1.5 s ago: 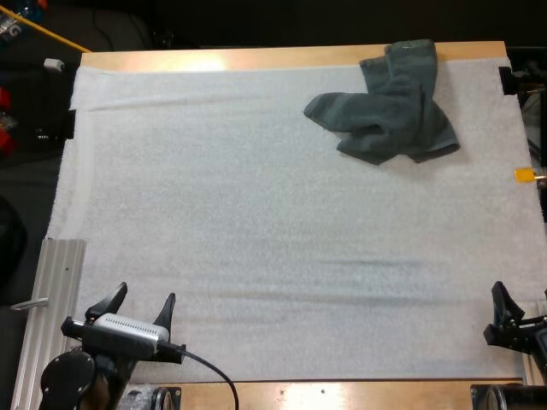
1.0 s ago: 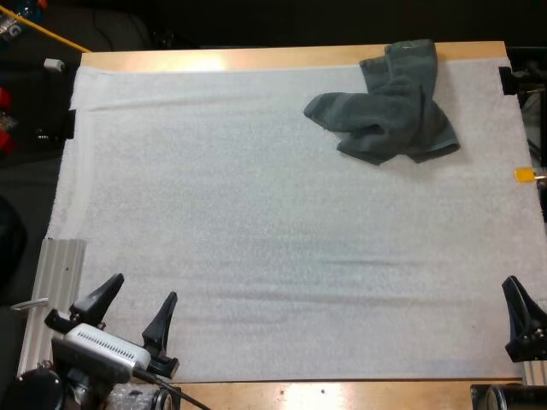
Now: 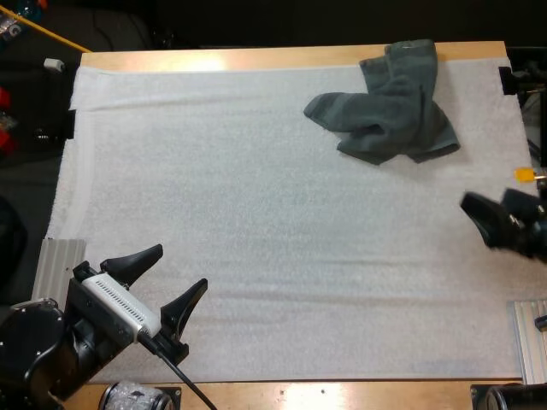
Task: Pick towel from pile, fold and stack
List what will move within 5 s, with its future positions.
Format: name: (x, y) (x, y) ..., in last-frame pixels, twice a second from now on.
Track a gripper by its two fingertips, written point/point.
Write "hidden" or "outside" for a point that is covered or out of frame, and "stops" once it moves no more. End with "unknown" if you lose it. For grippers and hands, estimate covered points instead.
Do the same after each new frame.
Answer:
dark gray towel: (369, 125) (369, 125) (369, 125) (369, 125) (369, 126) (374, 145) (346, 231) (328, 267) (303, 255) (291, 247) (290, 246)
robot's left gripper: (163, 255)/(202, 282) (165, 266)/(203, 292) (174, 278)/(209, 303) (177, 294)/(211, 316) (184, 301)/(215, 326) stops
robot's right gripper: (463, 201)/(508, 184) (405, 142)/(448, 138) (393, 131)/(429, 137) (380, 122)/(410, 130) (396, 135)/(397, 135) (391, 105)/(393, 104) (374, 197)/(375, 196) (358, 269)/(359, 268) (265, 228)/(289, 207) (314, 249)/(345, 220) (367, 276)/(403, 251)

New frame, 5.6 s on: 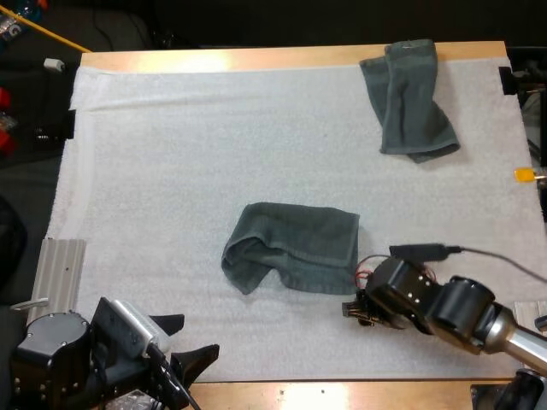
dark gray towel: (290, 246) (290, 246) (290, 246) (298, 252) (311, 262) (312, 263) (312, 263) (312, 263) (316, 269) (320, 276) (327, 282)
robot's left gripper: (183, 326)/(214, 348) (182, 338)/(213, 358) (182, 338)/(213, 358) (182, 339)/(213, 359) (188, 337)/(218, 363) (215, 314)/(244, 329) (238, 300)/(267, 305) (252, 292)/(278, 294) (273, 294)/(289, 299) (274, 297)/(274, 297) (268, 285)/(268, 285)
robot's right gripper: (359, 303)/(395, 290) (358, 290)/(378, 290) (348, 283)/(365, 285) (352, 284)/(357, 284) (384, 300)/(386, 300) (386, 298)/(387, 297) (386, 298)/(387, 297) (386, 298)/(387, 297) (386, 298)/(387, 297) (383, 300)/(384, 300) (394, 276)/(395, 275)

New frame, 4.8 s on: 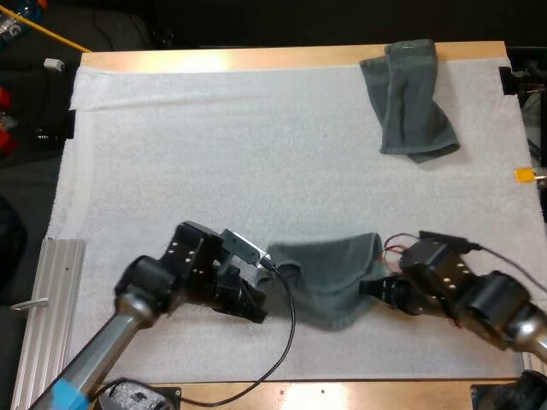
dark gray towel: (322, 279) (333, 285) (328, 311) (324, 314) (318, 324) (312, 314) (308, 286) stops
robot's left gripper: (268, 292)/(268, 292) (270, 286)/(270, 286) (256, 304)/(256, 304) (238, 305)/(238, 305) (240, 334)/(240, 334) (249, 280)/(249, 280) (250, 233)/(250, 233) (247, 220)/(254, 219) (257, 213)/(276, 207) (215, 225)/(243, 229) (187, 268)/(218, 276)
robot's right gripper: (383, 283)/(384, 283) (410, 278)/(411, 278) (419, 315)/(419, 315) (414, 326)/(415, 326) (419, 346)/(420, 345) (378, 270)/(379, 270) (354, 230)/(355, 230) (364, 210)/(372, 211) (342, 203)/(363, 203) (362, 258)/(362, 258) (356, 278)/(356, 278)

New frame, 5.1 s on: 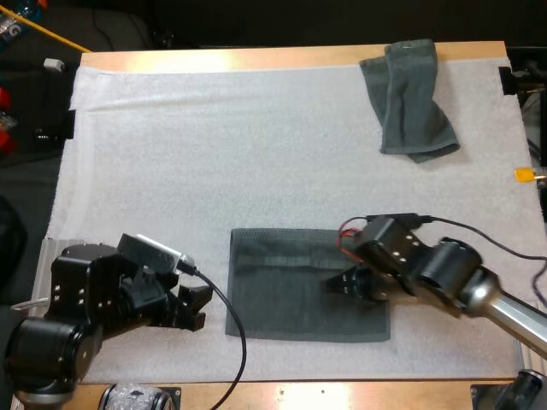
dark gray towel: (308, 285) (308, 285) (308, 285) (308, 281) (308, 279) (308, 279) (308, 278) (309, 270) (311, 265) stops
robot's left gripper: (181, 276)/(212, 284) (176, 288)/(208, 295) (175, 293)/(208, 299) (175, 293)/(208, 299) (179, 295)/(211, 303) stops
robot's right gripper: (348, 278)/(349, 278) (319, 280)/(319, 280) (315, 265)/(315, 265) (320, 194)/(320, 194) (321, 166)/(321, 166) (356, 252)/(356, 252) (353, 268)/(353, 268) (351, 241)/(351, 241) (350, 155)/(350, 155) (321, 174)/(322, 174) (302, 225)/(302, 225)

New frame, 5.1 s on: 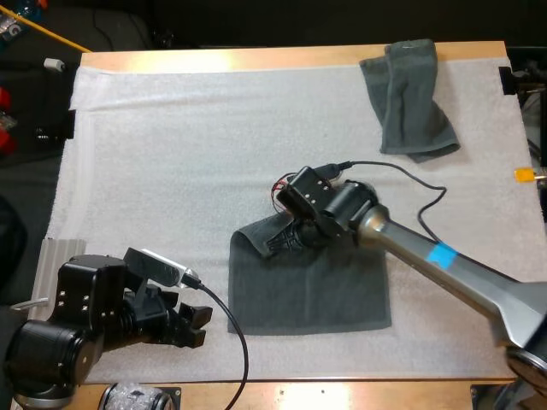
robot's left gripper: (179, 297)/(211, 305) (179, 299)/(211, 306) (179, 299)/(211, 306) (179, 299)/(211, 306) (179, 299)/(211, 306) (184, 300)/(215, 308) (184, 300)/(216, 308) (184, 304)/(215, 312) (187, 330)/(218, 334) (188, 335)/(218, 339) (190, 325)/(220, 330)
robot's right gripper: (302, 229)/(302, 229) (294, 236)/(294, 236) (281, 226)/(281, 226) (255, 158)/(255, 158) (280, 151)/(282, 150) (334, 208)/(369, 187) (392, 269)/(430, 255) (390, 314)/(424, 308) (370, 316)/(402, 318) (370, 316)/(388, 319) (382, 315)/(383, 315)

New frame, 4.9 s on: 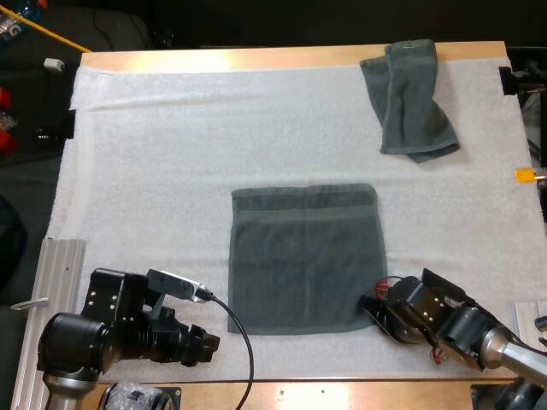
dark gray towel: (308, 260) (308, 260) (308, 260) (308, 260) (308, 260) (308, 260) (308, 261) (309, 267) (311, 279) (314, 292) (315, 272)
robot's left gripper: (189, 329)/(219, 334) (202, 299)/(231, 302) (215, 296)/(242, 296) (227, 308)/(252, 305) (236, 316)/(260, 309) (239, 316)/(260, 309) (247, 313)/(249, 313) (242, 324)/(243, 324) (247, 361)/(247, 361) (276, 327)/(276, 327) (273, 287)/(273, 287)
robot's right gripper: (382, 314)/(382, 314) (390, 319)/(391, 319) (391, 319)/(391, 319) (391, 319)/(392, 319) (391, 319)/(392, 319) (391, 319)/(392, 319) (391, 319)/(392, 319) (395, 321)/(396, 321) (397, 351)/(398, 350) (388, 311)/(389, 311) (385, 266)/(385, 266)

